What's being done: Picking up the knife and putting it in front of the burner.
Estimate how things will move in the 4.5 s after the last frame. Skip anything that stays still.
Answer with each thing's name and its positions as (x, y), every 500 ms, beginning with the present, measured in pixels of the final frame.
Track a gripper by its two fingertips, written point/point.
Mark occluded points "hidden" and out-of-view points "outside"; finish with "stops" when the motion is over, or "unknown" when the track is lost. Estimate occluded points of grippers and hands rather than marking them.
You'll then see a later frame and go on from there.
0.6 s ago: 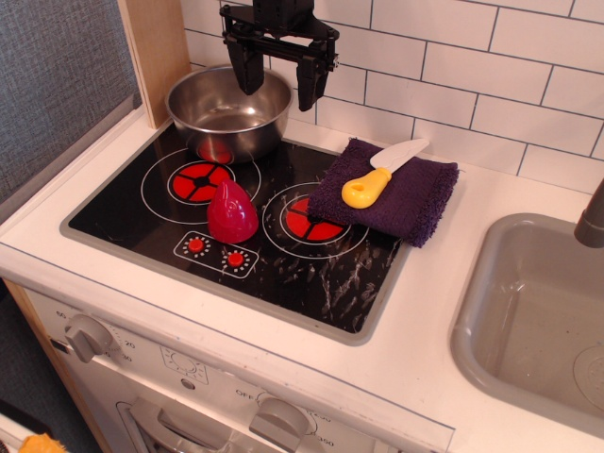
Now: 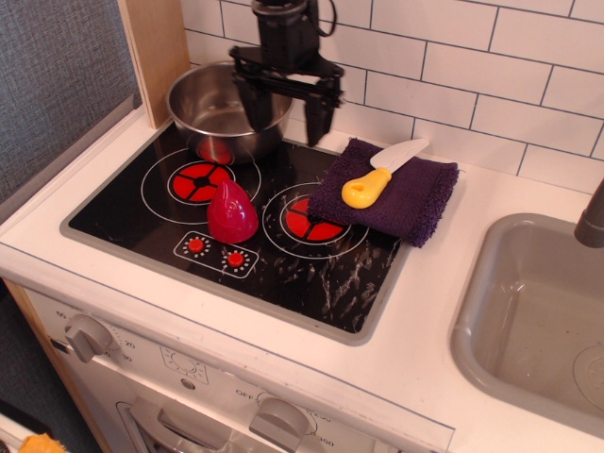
yellow-handled toy knife: (381, 173) (380, 167) (380, 162) (379, 157) (271, 147) (175, 166) (105, 205) (116, 203) (102, 215) (96, 217)
black robot gripper: (259, 130)/(313, 145) (284, 147)/(334, 161) (309, 163)/(355, 176) (335, 180)/(376, 191) (226, 177)/(266, 191) (126, 198)/(163, 213) (55, 238)/(85, 253) (71, 229)/(107, 243) (71, 215)/(118, 236) (66, 215)/(112, 237)

